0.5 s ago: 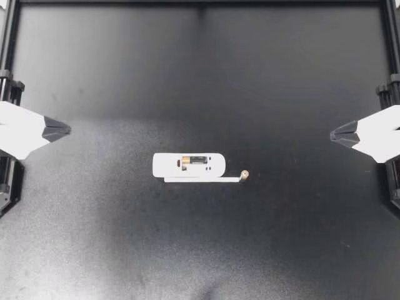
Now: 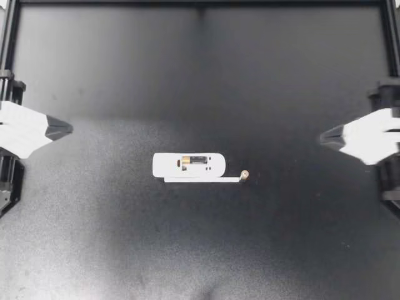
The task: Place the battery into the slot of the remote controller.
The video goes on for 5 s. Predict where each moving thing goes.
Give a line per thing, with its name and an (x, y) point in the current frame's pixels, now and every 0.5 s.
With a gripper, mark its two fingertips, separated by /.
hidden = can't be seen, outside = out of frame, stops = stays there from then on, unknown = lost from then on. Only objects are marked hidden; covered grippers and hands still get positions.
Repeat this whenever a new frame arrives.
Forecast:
black and copper battery: (244, 176) (244, 176) (244, 176) (244, 176) (244, 176) (244, 176) (240, 173) (226, 166) (212, 164) (201, 163) (199, 165)
robot's left gripper: (60, 129)/(60, 129) (65, 130)/(65, 130) (68, 131)/(68, 131) (69, 133)/(69, 133) (69, 133)/(69, 133) (70, 134)/(70, 134) (70, 134)/(70, 134) (121, 150)/(121, 150) (153, 158)/(153, 159) (162, 163)/(162, 163) (162, 162)/(162, 162)
robot's right gripper: (334, 135)/(334, 135) (274, 154)/(274, 154) (258, 162)/(258, 158) (247, 179)/(247, 152) (246, 184)/(246, 159) (247, 183)/(247, 161) (248, 177)/(248, 168) (226, 168)/(226, 160) (214, 168)/(214, 160) (211, 166)/(211, 158) (210, 168)/(210, 160)

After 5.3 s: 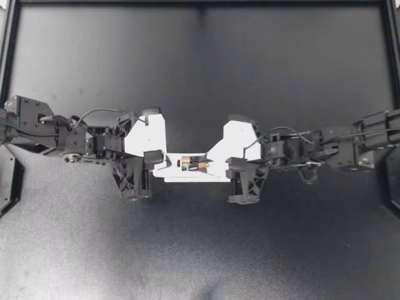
robot's left gripper: (162, 160)/(162, 160) (162, 160)/(162, 160) (161, 160)/(161, 160) (161, 159)/(161, 160) (161, 160)/(161, 160) (162, 159)/(162, 160) (161, 160)/(161, 160) (160, 160)/(160, 160) (163, 159)/(163, 159) (185, 158)/(185, 158) (193, 161)/(193, 161)
robot's right gripper: (207, 170)/(207, 162) (207, 170)/(207, 162) (203, 183)/(203, 160) (212, 169)/(218, 158) (222, 164)/(222, 164) (218, 161)/(219, 161) (213, 162)/(213, 162) (213, 164)/(213, 164) (226, 162)/(226, 162) (228, 157)/(228, 157) (232, 157)/(232, 156)

